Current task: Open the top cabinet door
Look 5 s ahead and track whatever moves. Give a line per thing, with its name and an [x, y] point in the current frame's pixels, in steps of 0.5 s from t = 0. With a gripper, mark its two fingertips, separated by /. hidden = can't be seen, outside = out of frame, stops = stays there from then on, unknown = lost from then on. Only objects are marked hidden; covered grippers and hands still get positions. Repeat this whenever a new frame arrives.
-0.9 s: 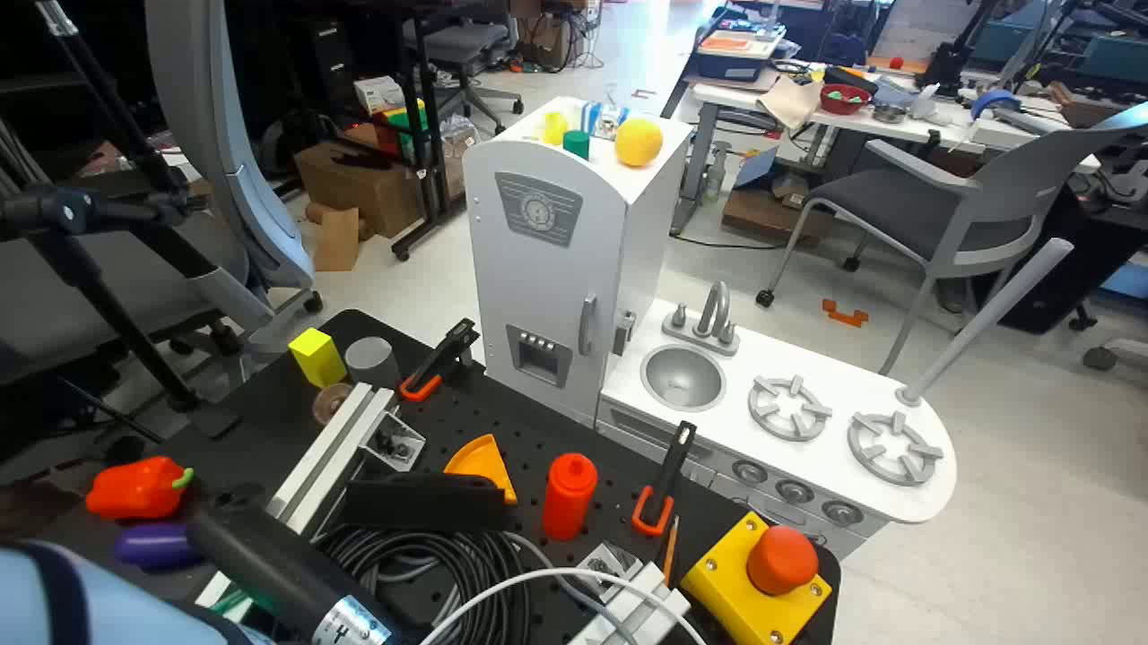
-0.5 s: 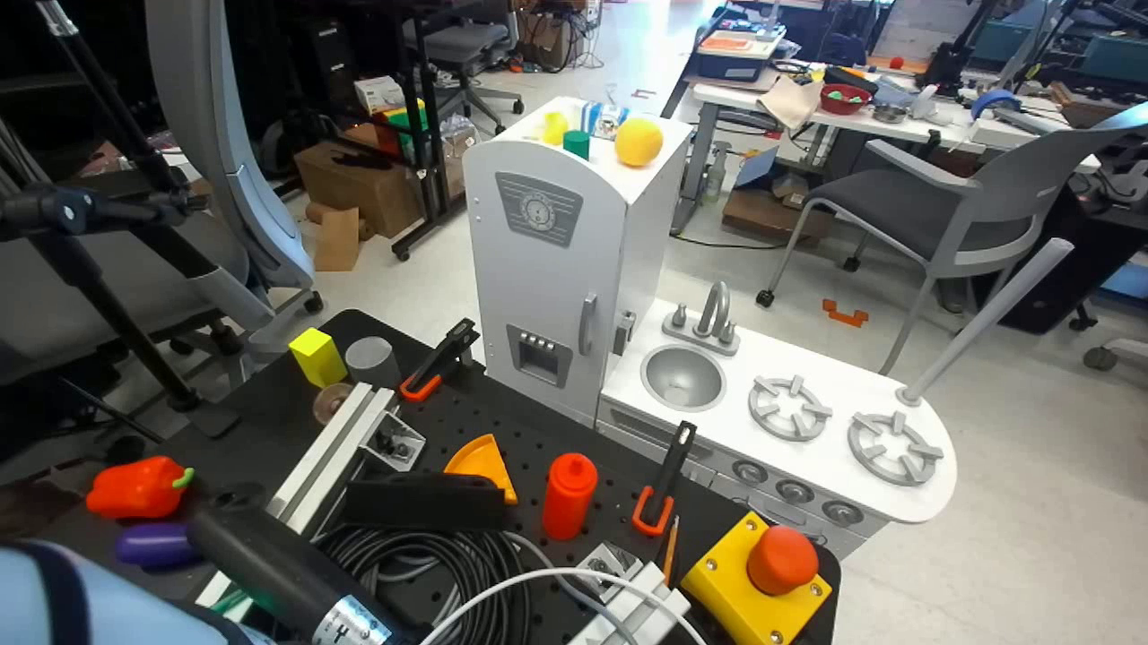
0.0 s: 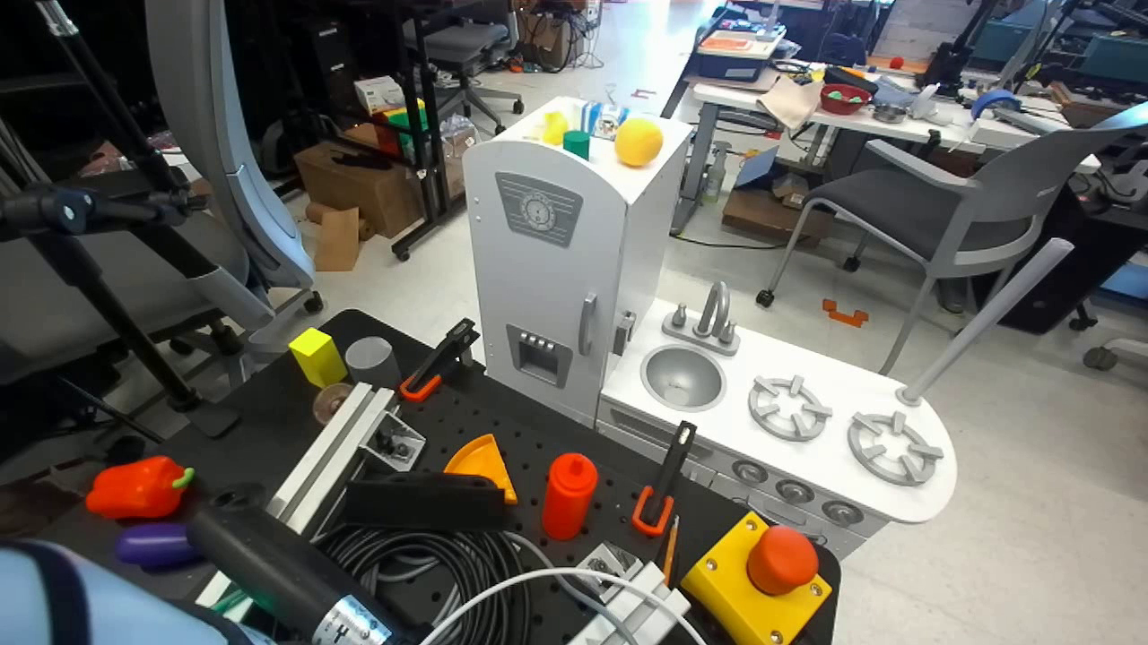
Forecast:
white toy fridge door: [542, 278] [542, 278] [542, 278] [542, 278] [542, 278] [542, 278] [542, 278] [532, 282] [492, 287] [433, 274] [447, 280]
gripper: [434, 3]/outside [518, 0]/outside [653, 54]/outside [681, 113]/[637, 65] [669, 148]/[639, 110] [647, 174]/[621, 139] [632, 195]/[607, 163] [619, 223]/[595, 196] [587, 266]/[538, 246] [573, 308]/[514, 288] [571, 315]/[509, 293]

